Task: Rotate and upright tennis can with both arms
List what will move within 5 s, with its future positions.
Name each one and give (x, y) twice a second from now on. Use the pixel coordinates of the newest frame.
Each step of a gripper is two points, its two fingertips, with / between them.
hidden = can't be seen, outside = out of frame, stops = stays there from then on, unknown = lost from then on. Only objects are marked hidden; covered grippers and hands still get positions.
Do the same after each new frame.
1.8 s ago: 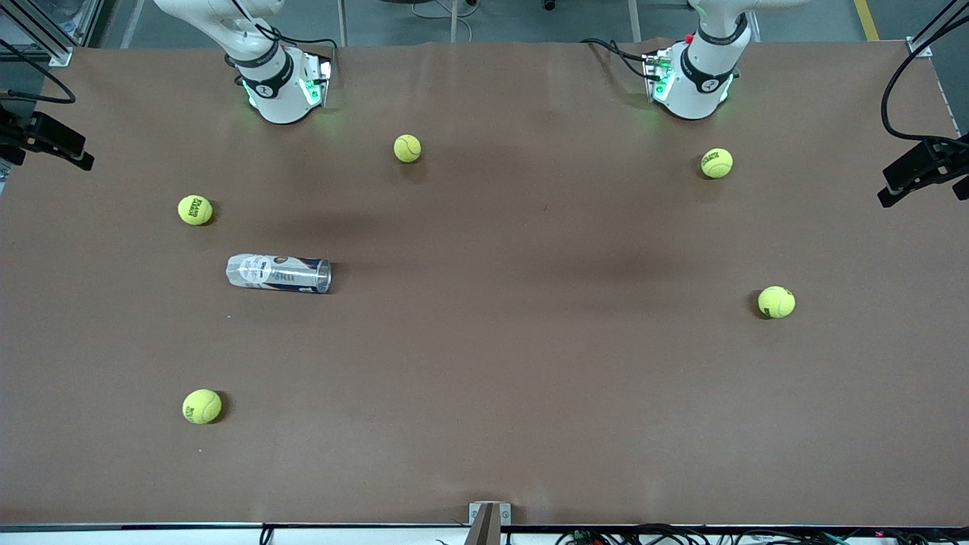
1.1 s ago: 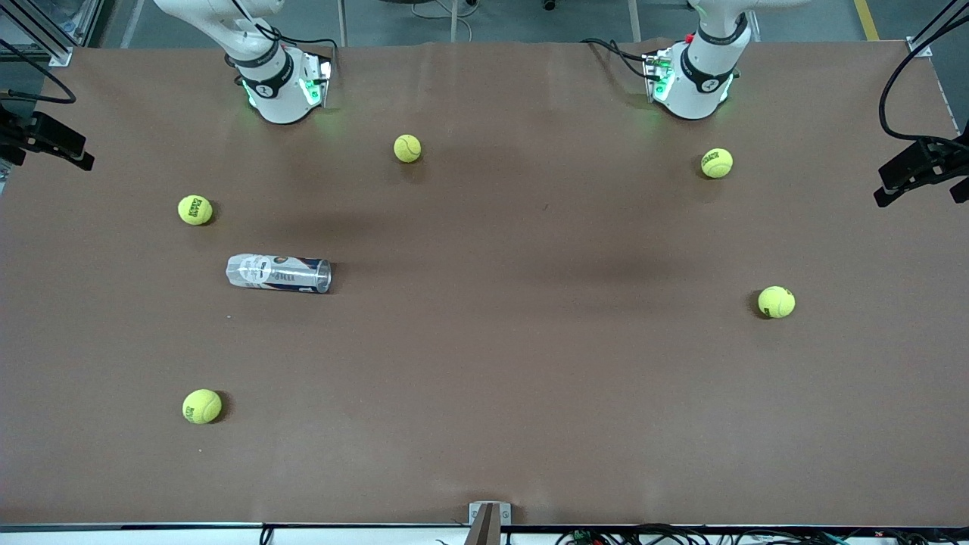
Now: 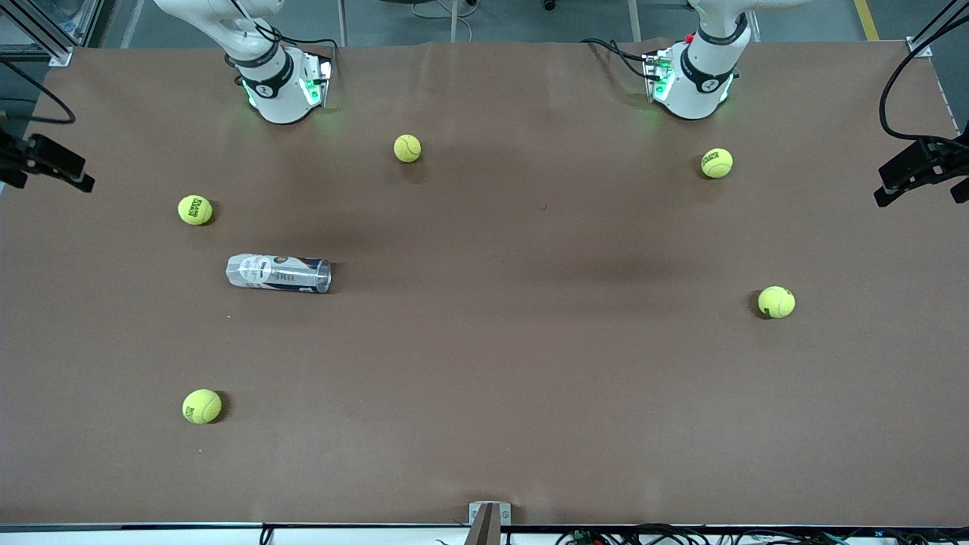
robot's right gripper: (28, 184)/(91, 188) (60, 204)/(104, 233) (148, 232)/(166, 277) (223, 239)/(229, 285) (262, 244)/(259, 288) (279, 252)/(274, 293) (285, 260)/(278, 299) (287, 258)/(281, 297) (286, 257)/(281, 295) (277, 255)/(272, 293) (275, 258)/(271, 290)

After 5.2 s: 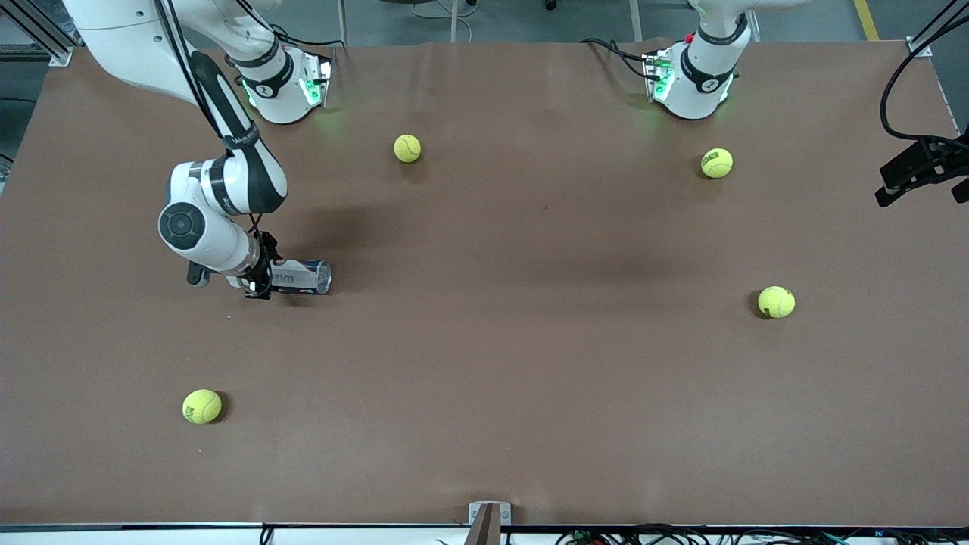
clear tennis ball can: (280, 276) (283, 275) (285, 274) (294, 277) (330, 280) (374, 284) (419, 285) (457, 283) (492, 280) (514, 277) (519, 278)
robot's left gripper: (883, 201)/(953, 197) (883, 201)/(954, 197) (883, 201)/(954, 197) (882, 201)/(953, 197) (882, 201)/(953, 197) (882, 201)/(953, 197) (882, 201)/(953, 197) (882, 201)/(953, 197) (878, 201)/(949, 198) (861, 205)/(930, 203) (851, 204)/(920, 202)
robot's right gripper: (275, 260)/(272, 288) (275, 260)/(272, 287) (278, 260)/(275, 286) (288, 261)/(285, 288) (323, 265)/(320, 292) (368, 265)/(364, 293) (419, 271)/(416, 298) (462, 267)/(461, 295) (490, 265)/(491, 291) (509, 264)/(510, 290) (515, 265)/(516, 290)

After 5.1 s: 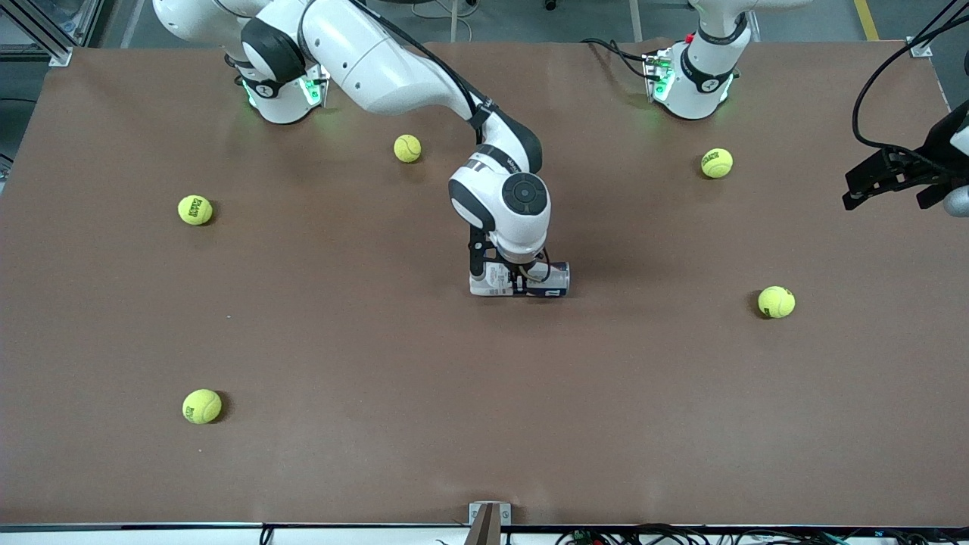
robot's left gripper: (849, 204)/(917, 202) (829, 216)/(894, 213) (756, 220)/(803, 224) (709, 244)/(734, 250) (662, 276)/(674, 280) (601, 281)/(613, 284) (572, 280)/(587, 282) (561, 279)/(576, 281) (553, 279)/(566, 280) (550, 282)/(555, 282) (557, 294)/(558, 295)
robot's right gripper: (515, 265)/(516, 290) (517, 260)/(519, 296) (516, 261)/(517, 298) (517, 255)/(518, 294) (453, 265)/(464, 308) (338, 291)/(364, 330) (222, 297)/(264, 323) (131, 295)/(183, 304) (91, 288)/(146, 292) (60, 271)/(120, 275) (72, 261)/(132, 264)

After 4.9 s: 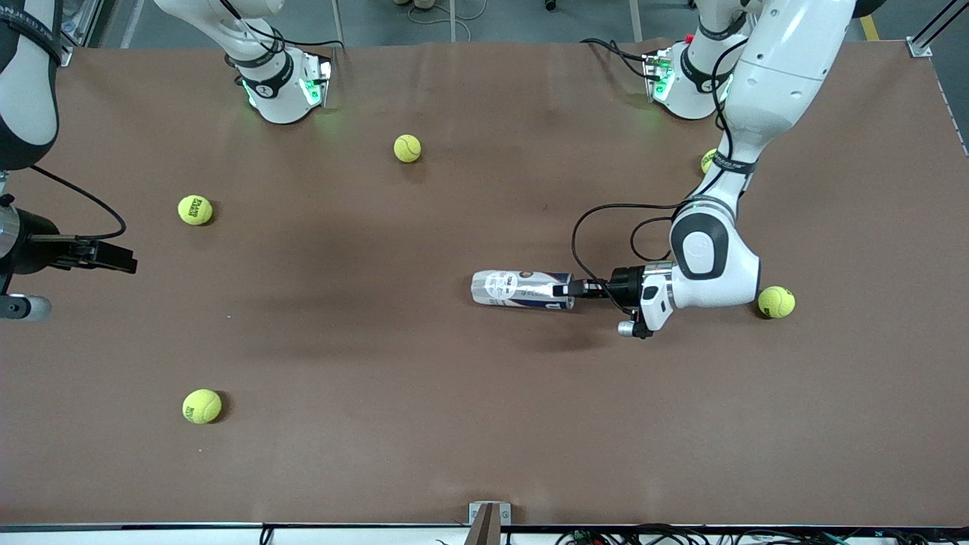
clear tennis ball can: (522, 289) (525, 286) (528, 284) (508, 275) (502, 264) stops
robot's left gripper: (554, 292)/(556, 293) (571, 299)/(573, 299) (543, 286)/(545, 285) (498, 268)/(500, 267) (489, 259)/(492, 258) (477, 251)/(480, 251) (470, 249)/(480, 247) (450, 251)/(490, 243) (471, 248)/(524, 236) (605, 270)/(662, 252) (769, 261)/(831, 248)
robot's right gripper: (72, 263)/(132, 267) (54, 236)/(116, 240) (59, 211)/(121, 214) (42, 180)/(106, 184) (38, 171)/(102, 174) (40, 170)/(103, 172) (40, 167)/(103, 168) (29, 166)/(92, 167) stops

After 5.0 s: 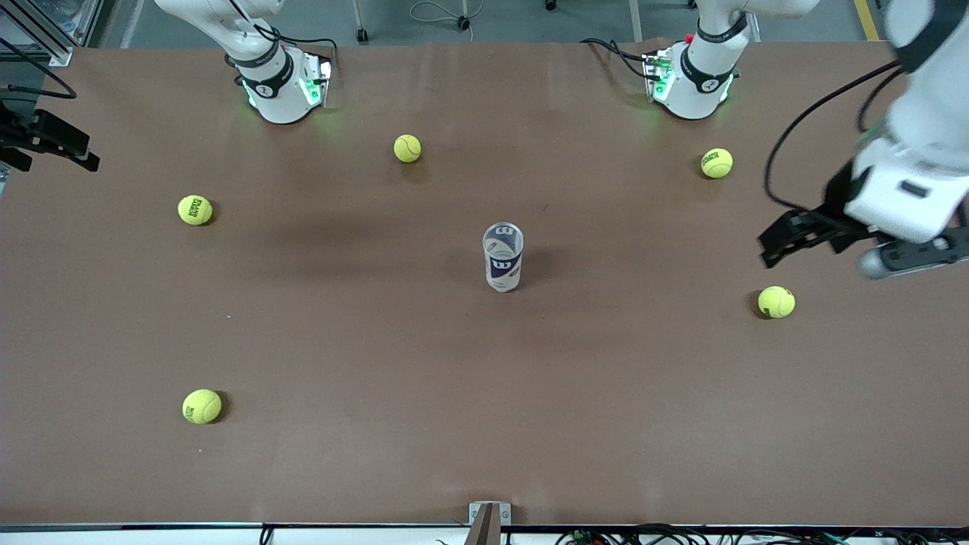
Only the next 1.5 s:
robot's left gripper: (766, 262)/(829, 248) (818, 210)/(883, 203) (832, 168)/(899, 167) (825, 169)/(893, 169)

